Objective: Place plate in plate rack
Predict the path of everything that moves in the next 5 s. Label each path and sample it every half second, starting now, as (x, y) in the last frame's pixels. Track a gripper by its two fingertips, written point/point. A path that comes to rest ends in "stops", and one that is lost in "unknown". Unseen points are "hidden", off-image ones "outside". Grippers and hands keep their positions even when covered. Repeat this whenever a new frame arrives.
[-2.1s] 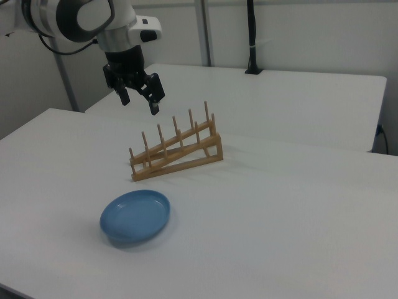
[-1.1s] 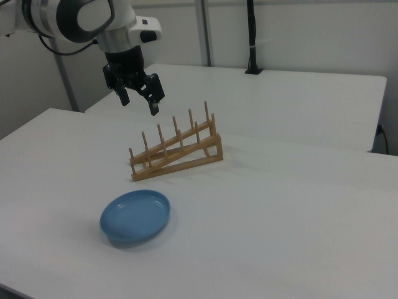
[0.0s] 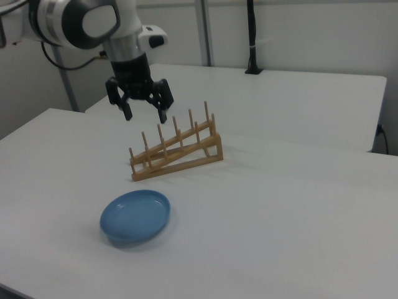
blue plate: (135, 216) (135, 216) (135, 216) (135, 216) (139, 212) (145, 206) (152, 194) (159, 157) (166, 121) (171, 90) (158, 98)
black robot gripper: (129, 119)/(163, 123) (142, 150)/(174, 154) (154, 180)/(184, 185) (157, 198)/(181, 203) (163, 205)/(181, 209) (171, 203)/(182, 206) (178, 195)/(182, 196) (178, 153)/(182, 153) (178, 111)/(182, 111) (176, 76)/(180, 74) (159, 84)/(163, 82)

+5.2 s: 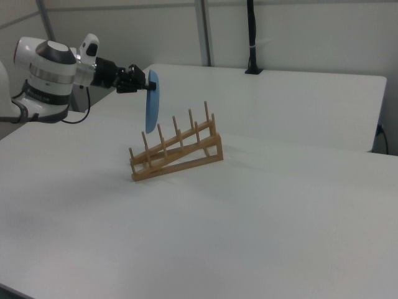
blue plate: (152, 102) (153, 108) (153, 115) (154, 123) (155, 131) stops
black robot gripper: (151, 88)/(155, 86) (151, 94)/(156, 92) (152, 99)/(156, 97) (151, 105)/(156, 100) (151, 111)/(156, 101) (145, 110)/(152, 102) (135, 106)/(147, 105) (128, 104)/(143, 108) (125, 108)/(148, 113) (124, 110)/(152, 116) (126, 110)/(156, 116)

